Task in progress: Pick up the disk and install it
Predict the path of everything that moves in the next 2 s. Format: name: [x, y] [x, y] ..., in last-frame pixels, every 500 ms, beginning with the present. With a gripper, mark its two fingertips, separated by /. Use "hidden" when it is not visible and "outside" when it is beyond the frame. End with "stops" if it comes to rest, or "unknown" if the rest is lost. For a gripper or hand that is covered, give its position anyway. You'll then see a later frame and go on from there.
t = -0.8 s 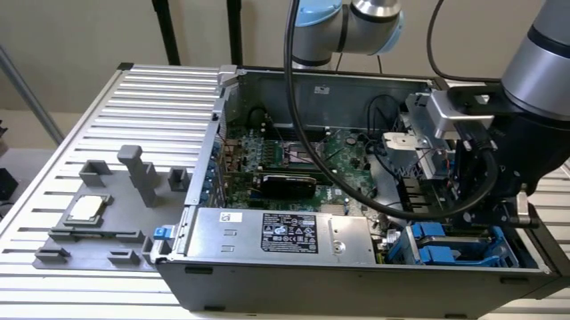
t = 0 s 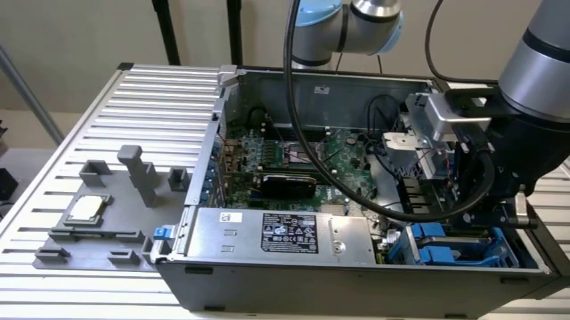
gripper: [463, 221]/[463, 221] [463, 221]/[463, 221] [463, 222]/[463, 222] [454, 190]/[480, 247] [456, 183]/[484, 241]

